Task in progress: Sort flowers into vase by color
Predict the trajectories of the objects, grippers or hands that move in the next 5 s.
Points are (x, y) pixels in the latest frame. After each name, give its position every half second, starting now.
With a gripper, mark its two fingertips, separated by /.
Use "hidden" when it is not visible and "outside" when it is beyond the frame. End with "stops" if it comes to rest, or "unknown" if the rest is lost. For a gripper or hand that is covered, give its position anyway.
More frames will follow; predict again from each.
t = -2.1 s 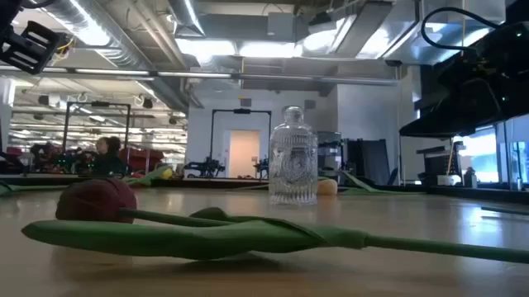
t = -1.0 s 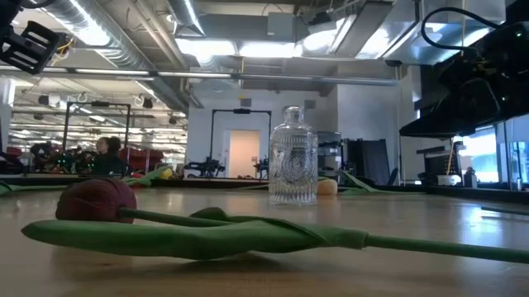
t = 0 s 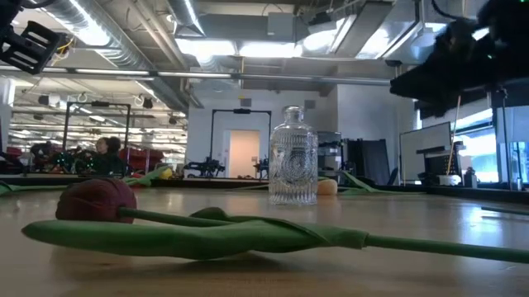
orange-yellow tulip with green leaves: (517, 212) (517, 212) (517, 212) (517, 212) (517, 212) (518, 212) (517, 213) hidden (386, 17) (356, 17) (326, 17)
robot's right gripper: (386, 80)/(386, 86) (352, 78)/(351, 84) (495, 26)/(480, 41) outside outside outside outside outside outside outside outside

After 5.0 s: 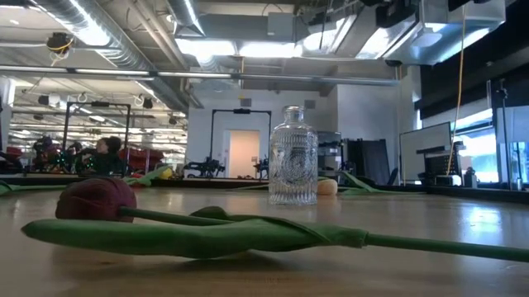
orange-yellow tulip with green leaves: (326, 17) (325, 17) (324, 19) (323, 22) (304, 24) (285, 27) (276, 32) (281, 44) (281, 56) stops
peach tulip: (360, 188) (360, 188) (360, 188) (360, 188) (360, 188) (360, 188) (360, 188) (360, 188) (360, 188) (360, 188) (348, 165)
robot's left gripper: outside outside outside outside outside outside outside (274, 26)/(277, 2) (225, 26)/(223, 4) (167, 18)/outside (157, 44)/(160, 27)
robot's right gripper: outside outside outside outside outside outside outside outside outside/(329, 7) (330, 117)/(332, 119) (343, 183)/(342, 178)

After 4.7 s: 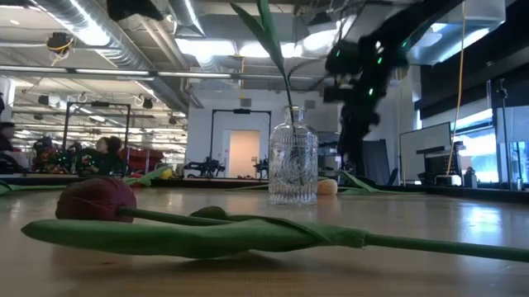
peach tulip: (360, 188) (341, 149) (322, 110) (305, 75) (294, 56) (283, 37) (285, 44) (271, 57) stops
yellow tulip: (142, 179) (142, 179) (142, 179) (142, 179) (142, 179) (142, 179) (142, 179) (142, 179) (142, 179) (151, 177) (174, 162)
robot's left gripper: (160, 20)/(161, 1) (169, 54)/(172, 37) (181, 47)/(183, 29) outside outside outside (143, 57)/(148, 39) (136, 113)/(149, 105) (135, 159)/(151, 159) (138, 188)/(151, 188) (172, 166)/(173, 165)
robot's right gripper: (336, 153)/(336, 151) (344, 192)/(344, 187) (334, 184)/(335, 184) (268, 5)/(269, 5) outside outside outside outside outside outside outside

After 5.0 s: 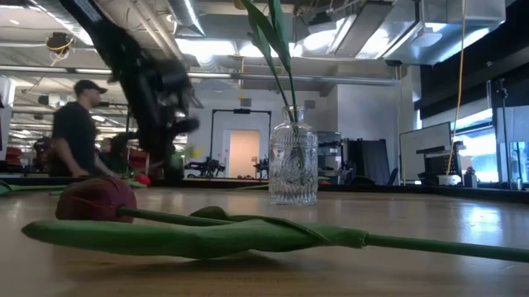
yellow tulip: (174, 162) hidden hidden hidden hidden (333, 18) (306, 24) (300, 35) (279, 50) (274, 55) (274, 56)
robot's left gripper: (172, 166)/(173, 165) outside outside outside outside outside outside outside (72, 14)/outside outside outside

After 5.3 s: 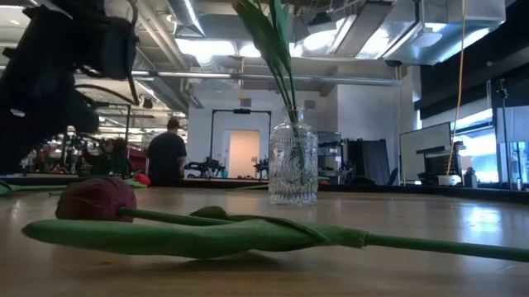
pale cream tulip: (17, 188) (17, 191) (61, 164) (139, 86) (211, 27) (242, 59) (247, 58) (253, 56) (258, 54) (269, 17) hidden
bright red tulip: (116, 186) (116, 186) (129, 179) (154, 180) (174, 183) stops
robot's left gripper: outside/(1, 171) outside (50, 174)/(51, 175) (166, 48)/(166, 48) (217, 19)/(217, 19) (245, 58)/(245, 58) (255, 61)/(255, 61) (265, 55)/(264, 55) (256, 30)/(256, 37) outside outside
robot's right gripper: outside outside outside outside outside outside (276, 44)/(282, 49) (266, 55)/(270, 59) (264, 53)/(264, 54) outside outside

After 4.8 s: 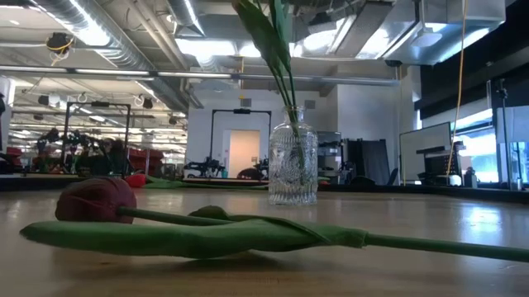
pale cream tulip: hidden hidden hidden hidden hidden hidden hidden (322, 29) (307, 35) (301, 44) (311, 62)
robot's left gripper: outside outside outside outside outside outside outside outside outside outside (187, 30)/(191, 25)
robot's right gripper: outside outside outside outside outside outside outside outside outside outside outside/(298, 15)

